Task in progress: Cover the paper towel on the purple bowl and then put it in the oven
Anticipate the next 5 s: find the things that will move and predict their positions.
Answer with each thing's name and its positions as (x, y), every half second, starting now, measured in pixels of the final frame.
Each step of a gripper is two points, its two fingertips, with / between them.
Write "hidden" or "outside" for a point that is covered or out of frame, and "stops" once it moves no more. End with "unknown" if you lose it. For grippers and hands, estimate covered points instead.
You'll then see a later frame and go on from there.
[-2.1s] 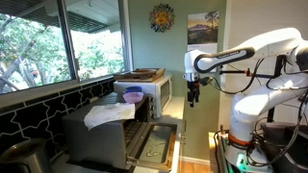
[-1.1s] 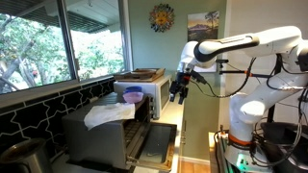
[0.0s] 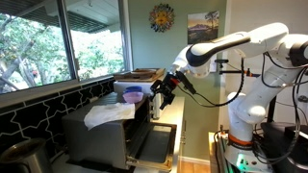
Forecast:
white paper towel: (109, 114) (109, 114) (109, 114) (109, 114) (109, 114) (109, 114) (108, 114) (104, 113) (111, 103) (110, 98) (104, 88)
gripper: (160, 109)/(150, 102) (150, 117)/(139, 107) (144, 119)/(133, 109) (143, 119)/(132, 108) (139, 121)/(128, 111) (133, 120)/(126, 114) (129, 116)/(129, 116) (121, 104)/(121, 104) (113, 92)/(112, 92) (108, 83)/(108, 83) (100, 60)/(100, 60)

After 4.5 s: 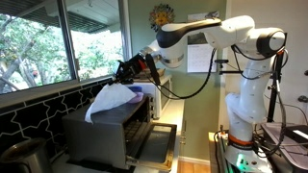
white paper towel: (110, 99) (104, 89) (99, 79) (105, 73) (110, 74) (113, 77) (116, 80) (117, 78) (118, 74) (120, 87) (125, 91)
gripper: (109, 85)/(109, 85) (101, 61)/(101, 61) (100, 57)/(100, 57) (105, 52)/(105, 52) (115, 63)/(115, 63) (119, 65)/(119, 65) (118, 62)/(118, 62) (121, 60)/(121, 60) (120, 57)/(120, 57) (121, 73)/(121, 73) (128, 83)/(128, 83)

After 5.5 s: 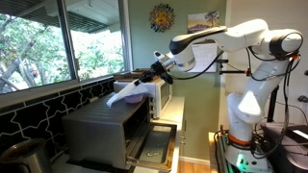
white paper towel: (128, 93) (129, 95) (133, 95) (138, 97) stops
gripper: (135, 84)/(135, 84) (141, 88)/(141, 88) (146, 86)/(148, 89) (157, 94)/(161, 97) (153, 92)/(153, 94) (146, 92)/(142, 93) (149, 94)/(141, 95) (149, 92)/(139, 91) (150, 94)/(140, 93) (152, 93)/(142, 91) (155, 89)/(144, 88)

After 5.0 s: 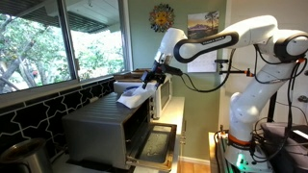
white paper towel: (137, 96) (137, 96) (137, 96) (135, 97) (134, 98) (135, 98) (136, 97) (141, 98) (155, 107) (162, 116) (154, 119)
purple bowl: (133, 98) (133, 98) (133, 98) (133, 98) (133, 98) (134, 98) (134, 97) (138, 99) (152, 107) (160, 116) (151, 119)
gripper: (155, 89)/(144, 88) (157, 86)/(147, 88) (149, 87)/(138, 86) (146, 93)/(134, 92) (144, 94)/(135, 94) (143, 97)/(140, 97) (141, 94)/(140, 94) (145, 97)/(144, 97) (160, 105)/(160, 105) (167, 114)/(167, 115) (157, 115)/(157, 115)

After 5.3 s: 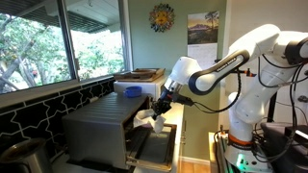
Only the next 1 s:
white paper towel: (149, 120) (144, 121) (140, 122)
purple bowl: (146, 120) (141, 121) (137, 122)
gripper: (155, 119)/(154, 119) (152, 119)/(151, 119) (147, 120)/(146, 120)

